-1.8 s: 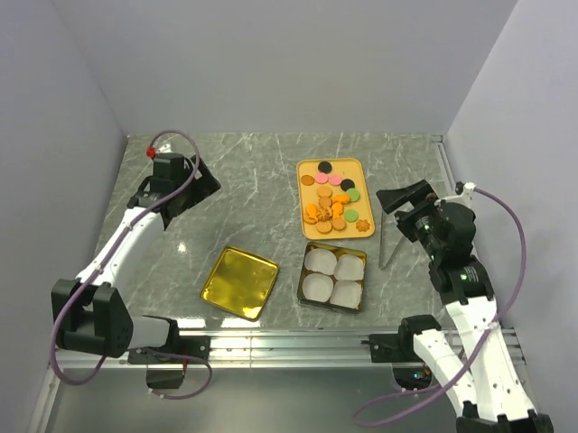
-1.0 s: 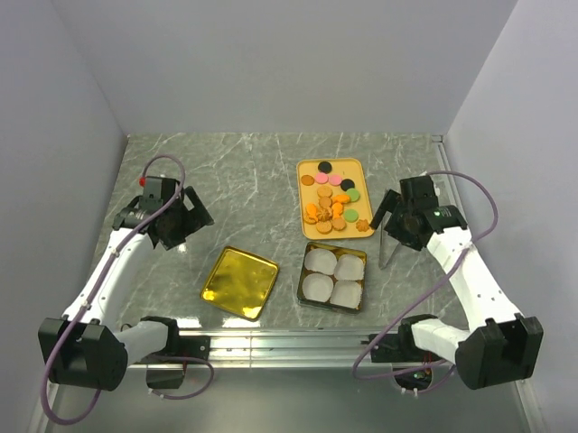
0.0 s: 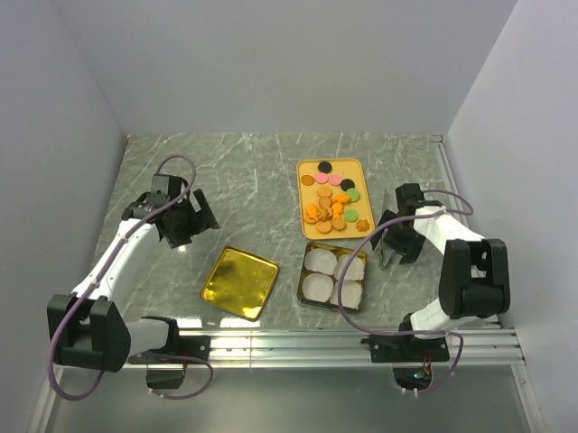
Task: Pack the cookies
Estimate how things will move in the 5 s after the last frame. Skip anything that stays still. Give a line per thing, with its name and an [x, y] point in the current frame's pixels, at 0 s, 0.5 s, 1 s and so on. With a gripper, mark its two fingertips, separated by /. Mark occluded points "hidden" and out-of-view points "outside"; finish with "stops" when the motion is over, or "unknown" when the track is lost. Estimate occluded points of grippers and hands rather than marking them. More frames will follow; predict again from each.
metal tongs: [391, 233] [392, 231] [397, 216] [402, 202] [388, 201] [349, 209] [341, 209] [338, 211] [335, 215] [336, 217] [342, 232]
robot's left gripper: [191, 240]/[218, 226] [192, 242]/[218, 227] [193, 240]/[218, 226] [198, 236]/[223, 222] [201, 231]/[226, 217] [200, 230]/[225, 216] [199, 229]/[224, 216] [198, 228]/[224, 215] [196, 228]/[222, 215] [195, 225]/[221, 212] [192, 212]/[219, 198]
robot's right gripper: [376, 249]/[400, 262] [380, 238]/[403, 250] [385, 239]/[400, 247] [401, 204]/[417, 213] [382, 210]/[399, 218] [350, 218]/[362, 221] [340, 216]/[355, 217] [339, 217]/[354, 217] [334, 223]/[348, 222] [336, 222]/[346, 221] [346, 232]/[357, 231]

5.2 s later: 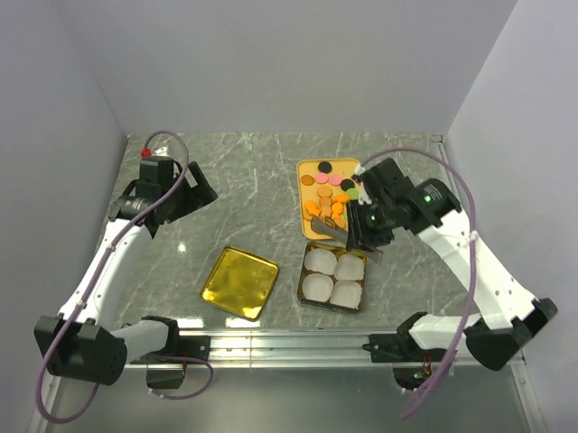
metal tongs: [344, 237] [344, 259] [343, 262] [346, 250] [337, 225] [325, 211] [319, 208] [319, 211] [328, 208] [347, 222] [367, 248]
orange swirl cookie: [322, 224] [320, 250] [319, 258] [321, 266] stops
orange fish cookie: [312, 208] [312, 208] [312, 208] [312, 208] [312, 208] [312, 208] [312, 208] [312, 208] [318, 200] [333, 207] [349, 230]
robot's left gripper: [188, 209]/[216, 195] [171, 192]/[201, 179] [178, 199]/[207, 187] [179, 199]/[208, 187] [171, 192]/[201, 181] [179, 193]/[209, 183] [185, 194]/[216, 186] [186, 194]/[216, 186] [186, 188]/[217, 180] [170, 186]/[202, 175] [173, 182]/[202, 168]
robot's right gripper: [349, 248]/[360, 247] [350, 272]/[361, 270] [349, 273]/[363, 271] [350, 263]/[365, 261] [342, 237]/[358, 235] [324, 214]/[339, 211] [319, 216]/[333, 213] [321, 217]/[332, 215] [324, 214]/[334, 212] [348, 228]/[359, 227] [370, 259]/[380, 259]

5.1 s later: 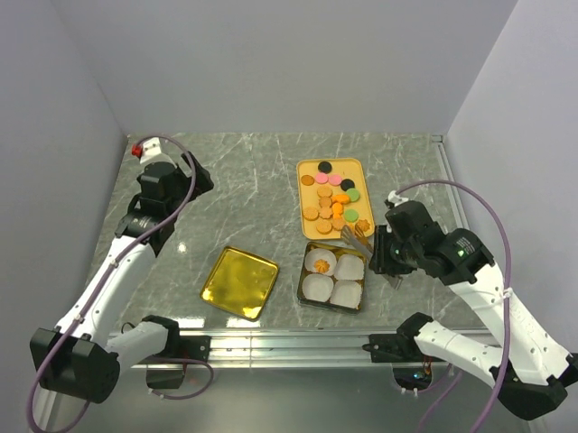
metal tongs: [371, 254] [371, 272] [369, 278] [366, 264] [364, 242] [361, 211] [352, 204] [352, 204] [352, 203] [356, 196] [362, 187]
orange fish cookie: [353, 235] [350, 255] [349, 268] stops
orange fish cookie: [340, 198] [340, 198] [340, 198] [340, 198] [340, 198] [340, 198] [340, 198] [340, 198] [339, 198] [340, 190] [342, 178]
robot's left gripper: [178, 186]/[207, 172] [193, 189]/[220, 177] [196, 193]/[222, 181] [194, 195]/[220, 184] [189, 198]/[218, 188] [194, 198]/[223, 191] [205, 200]/[234, 197] [204, 201]/[234, 198] [205, 201]/[235, 198] [205, 200]/[235, 198] [208, 189]/[239, 186]
robot's right gripper: [372, 265]/[382, 265] [374, 285]/[384, 285] [371, 290]/[386, 291] [368, 285]/[385, 286] [361, 256]/[378, 257] [361, 217]/[375, 222] [349, 211]/[361, 217] [352, 212]/[364, 218] [351, 208]/[360, 213] [352, 206]/[361, 210] [360, 192]/[367, 195]

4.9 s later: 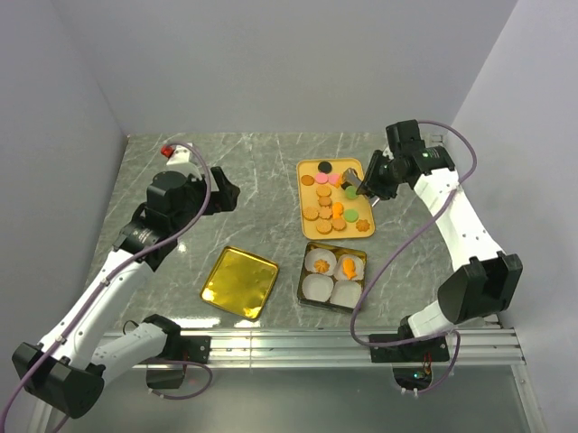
metal tongs: [361, 187] [366, 189] [365, 236] [363, 277] [359, 288] [354, 291] [358, 295] [360, 290] [361, 267] [361, 222] [369, 191]
orange fish cookie: [342, 179] [338, 173] [329, 215] [324, 265] [320, 279] [316, 282] [320, 285] [323, 285] stops
robot's left gripper: [207, 191]/[238, 188] [210, 179]/[241, 177] [215, 175]/[245, 172] [218, 173]/[248, 168] [219, 178]/[249, 173] [219, 180]/[249, 175] [218, 179]/[248, 175] [218, 179]/[248, 175] [217, 178]/[247, 174] [217, 186]/[247, 182] [216, 184]/[246, 183]
robot's right gripper: [359, 193]/[366, 196] [365, 198]/[371, 200] [366, 246]/[372, 247] [367, 289]/[373, 289] [361, 297]/[367, 298] [355, 299]/[361, 300] [360, 304]/[368, 306] [361, 304]/[373, 306] [364, 285]/[375, 287] [359, 227]/[373, 230] [372, 200]/[387, 204]

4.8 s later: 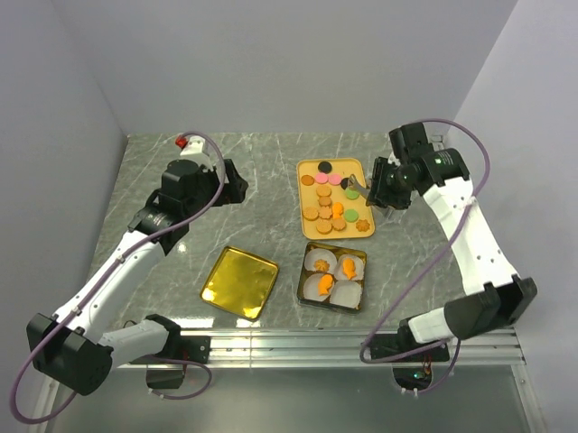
metal tongs: [370, 193] [367, 187] [362, 186] [357, 187] [357, 190] [360, 188] [363, 235] [369, 276] [371, 293] [370, 297] [367, 265]
green round cookie: [351, 192] [351, 192] [351, 192] [351, 192] [352, 192] [352, 185] [348, 223] [349, 259] [345, 272] [342, 278] [340, 238]
robot's left gripper: [216, 185]/[246, 183] [214, 187]/[245, 188] [224, 189]/[256, 194] [226, 190]/[257, 195] [225, 189]/[257, 194] [224, 189]/[256, 194] [226, 192]/[257, 197] [238, 192]/[267, 196] [243, 194]/[272, 198] [242, 197]/[271, 200] [282, 217]/[302, 226]
robot's right gripper: [369, 203]/[384, 207] [367, 194]/[382, 197] [359, 189]/[375, 192] [352, 193]/[368, 195] [356, 200]/[366, 201] [358, 197]/[367, 198] [357, 246]/[367, 247] [372, 291]/[382, 294] [374, 303]/[383, 304] [372, 306]/[381, 307] [367, 274]/[376, 276]

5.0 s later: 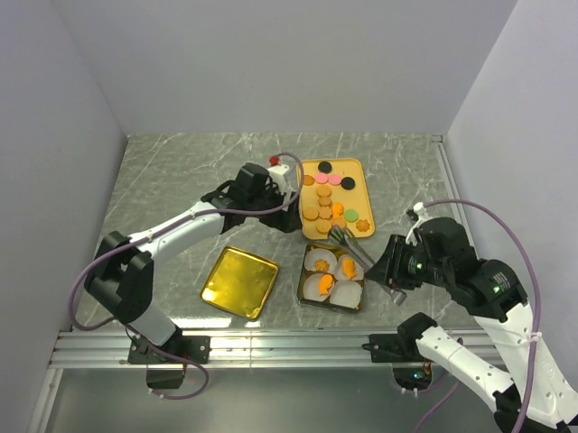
metal tongs: [367, 263] [373, 222] [380, 209] [378, 204] [367, 197] [335, 203] [303, 231] [296, 245] [295, 241] [328, 211] [381, 200]
square tin with paper cups: [332, 277] [332, 277] [332, 277] [311, 271] [279, 252] [261, 235] [258, 231] stops
gold tin lid: [239, 282] [239, 282] [239, 282] [228, 278] [210, 278] [202, 280] stops
orange swirl cookie: [322, 266] [322, 266] [322, 266] [306, 258] [275, 240] [253, 226] [248, 223] stops
orange fish cookie: [349, 268] [349, 268] [349, 268] [331, 268] [300, 248] [278, 226] [274, 221] stops
orange fish cookie: [325, 284] [325, 284] [325, 284] [300, 276] [270, 259] [255, 244] stops
green round cookie: [340, 235] [353, 188] [364, 171] [362, 168] [351, 165] [314, 178] [281, 217] [274, 236] [274, 241] stops
robot's left gripper: [282, 217]/[302, 226] [299, 239]/[312, 248] [302, 246]/[309, 250] [301, 241]/[301, 241] [271, 223]/[271, 223] [229, 212]/[234, 211] [212, 204]/[231, 201] [203, 195]/[221, 192] [201, 198]/[219, 195] [197, 197]/[215, 193] [185, 201]/[205, 197]
robot's right gripper: [367, 274]/[376, 275] [370, 226]/[379, 229] [378, 219]/[388, 222] [375, 215]/[385, 218] [365, 208]/[374, 211] [341, 207]/[350, 209] [303, 242]/[313, 241] [300, 256]/[310, 253] [298, 256]/[313, 252] [319, 211]/[336, 210] [384, 209]/[400, 215]

